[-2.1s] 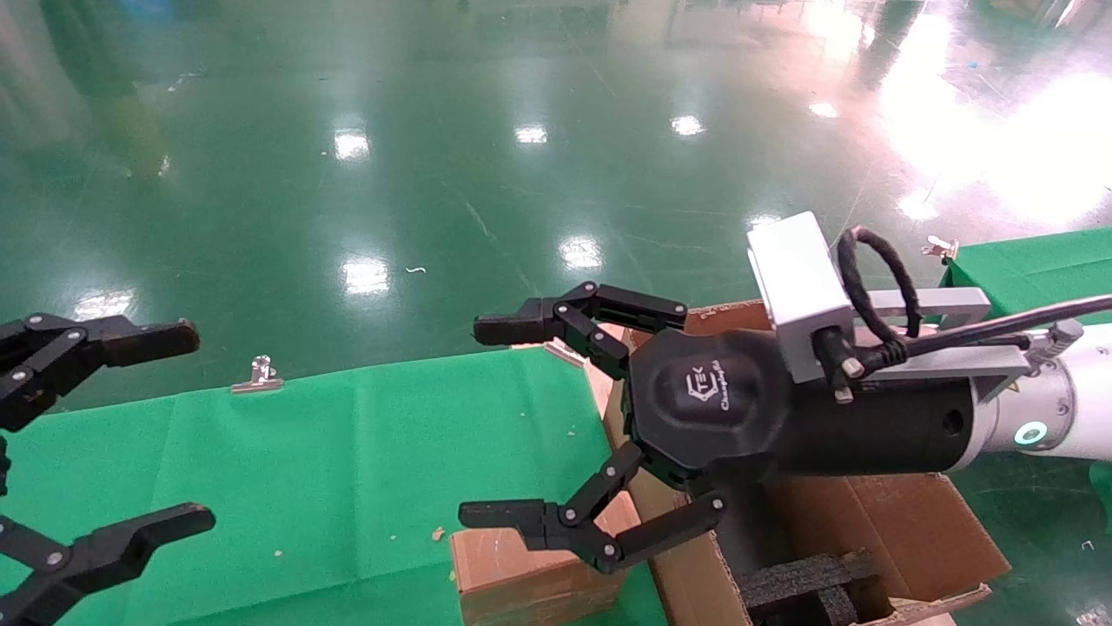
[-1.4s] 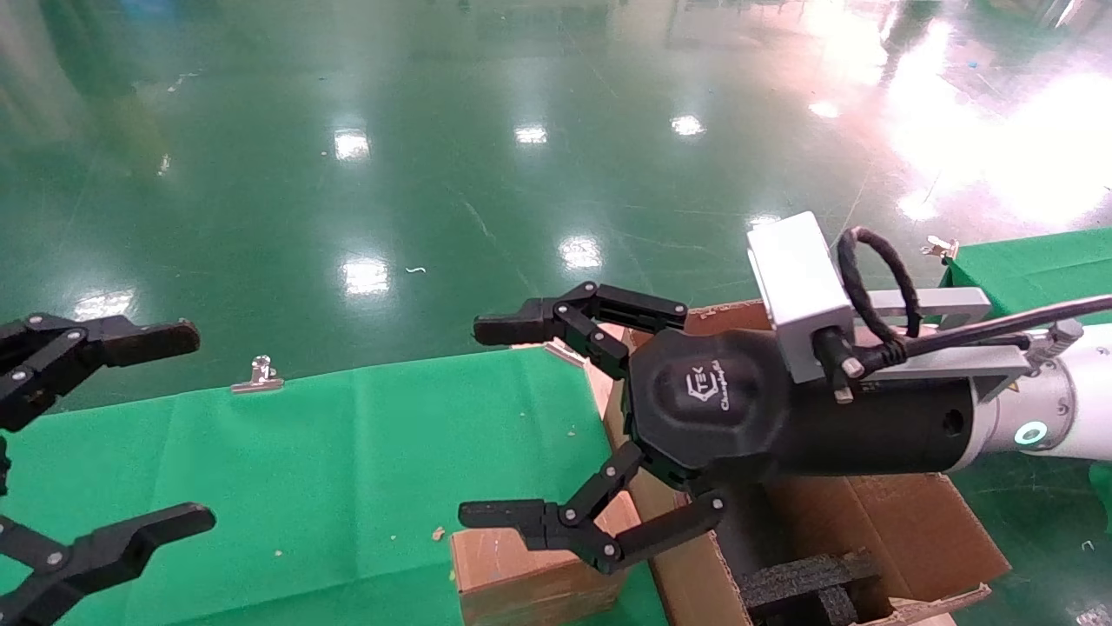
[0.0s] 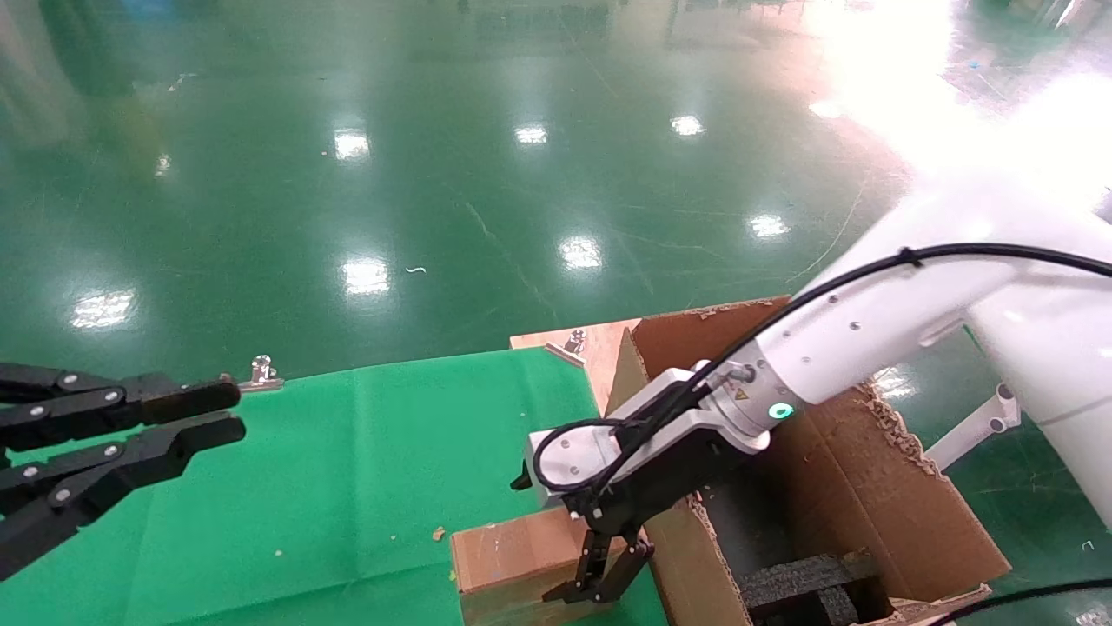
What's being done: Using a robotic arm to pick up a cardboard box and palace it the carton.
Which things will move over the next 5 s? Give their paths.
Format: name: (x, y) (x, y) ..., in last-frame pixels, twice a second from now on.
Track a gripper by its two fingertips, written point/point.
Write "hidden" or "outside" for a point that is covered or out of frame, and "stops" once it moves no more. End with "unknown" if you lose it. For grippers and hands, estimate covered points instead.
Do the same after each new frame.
small cardboard box: (542, 569) (542, 569) (542, 569) (544, 570) (541, 540) (526, 452) (541, 346) (678, 318) (853, 362) (844, 358) (875, 415)
left gripper: (238, 393)/(243, 428) (238, 393)/(243, 426) (229, 370)/(241, 454) (211, 347)/(227, 492) (199, 337)/(214, 513) stops
right gripper: (513, 485)/(544, 596) (515, 494)/(558, 596) (514, 506)/(557, 602) (518, 521)/(547, 590) (525, 503)/(542, 543) (521, 410)/(542, 449) (539, 296)/(558, 336) (687, 270)/(705, 311) (867, 313)/(883, 351) (862, 311)/(876, 349) (899, 369)/(891, 397)

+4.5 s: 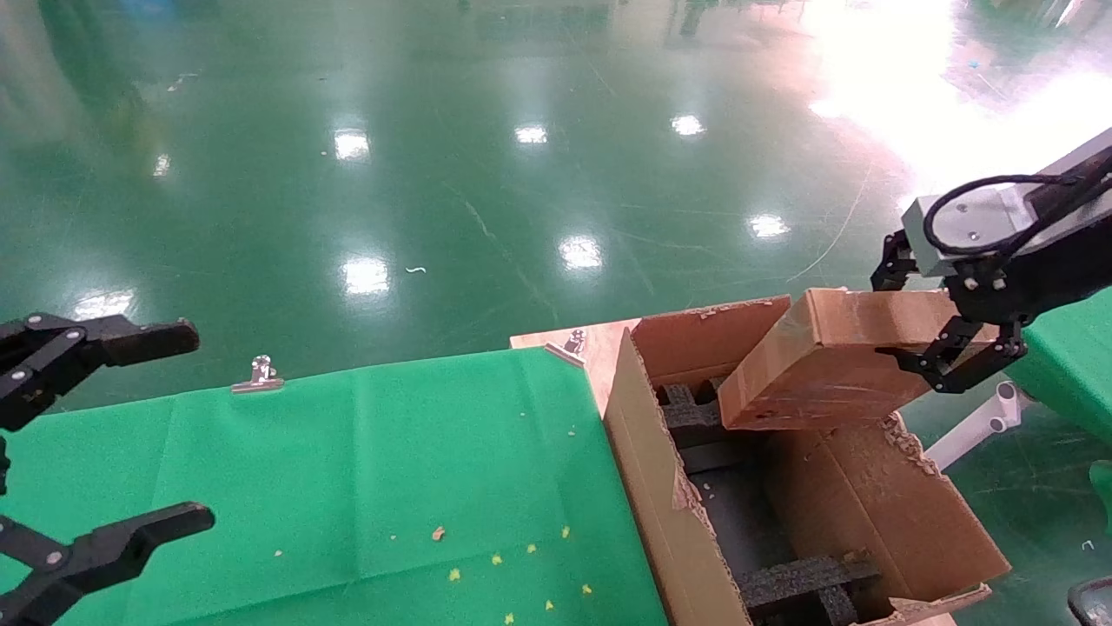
small cardboard box: (844, 358) (875, 415) (900, 460) (900, 461) (890, 466) (884, 447) (877, 428) (869, 409) (860, 413) (850, 432) (843, 451)
right gripper: (862, 311)/(876, 349) (899, 369)/(891, 397) (929, 415)/(903, 434) (924, 411)/(895, 428) (905, 404)/(873, 416) (893, 378)/(861, 390) (881, 353)/(848, 363) (870, 342)/(839, 352) (861, 354)/(831, 366) (850, 379)/(819, 390) (841, 406)/(810, 417)

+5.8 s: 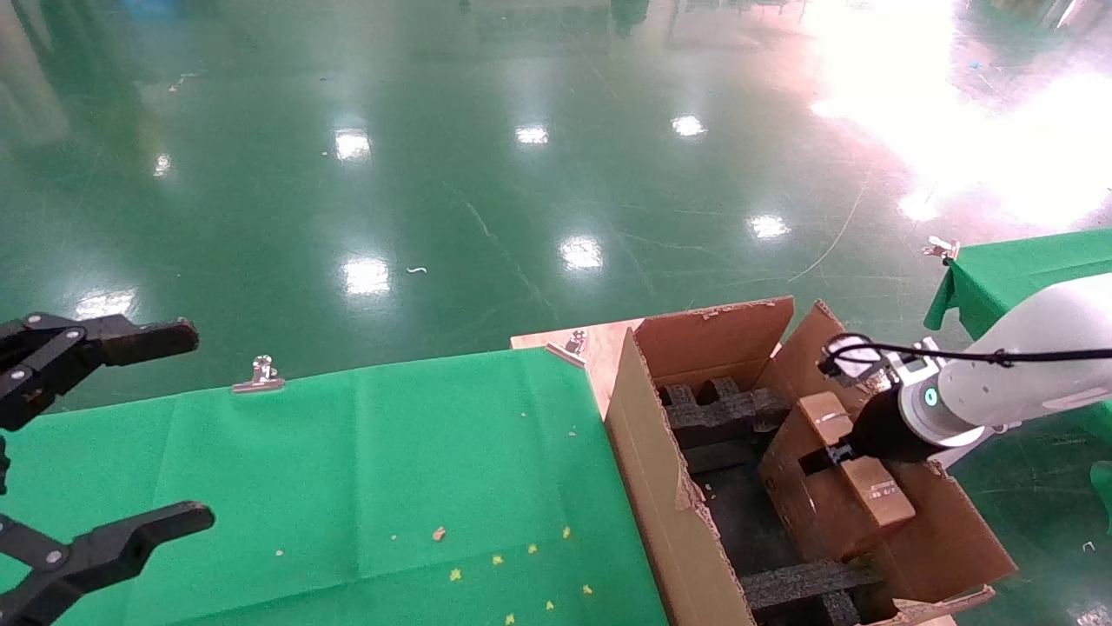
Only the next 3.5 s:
small cardboard box: (836, 480) (833, 490) (831, 496) (824, 498) (807, 499) (791, 501) stops
right gripper: (832, 454)/(801, 466) (829, 471)/(798, 483) (836, 478)/(800, 494) (842, 453)/(798, 472) (823, 402)/(777, 419) (804, 351)/(756, 365) (700, 296)/(643, 350) (642, 298)/(587, 365)

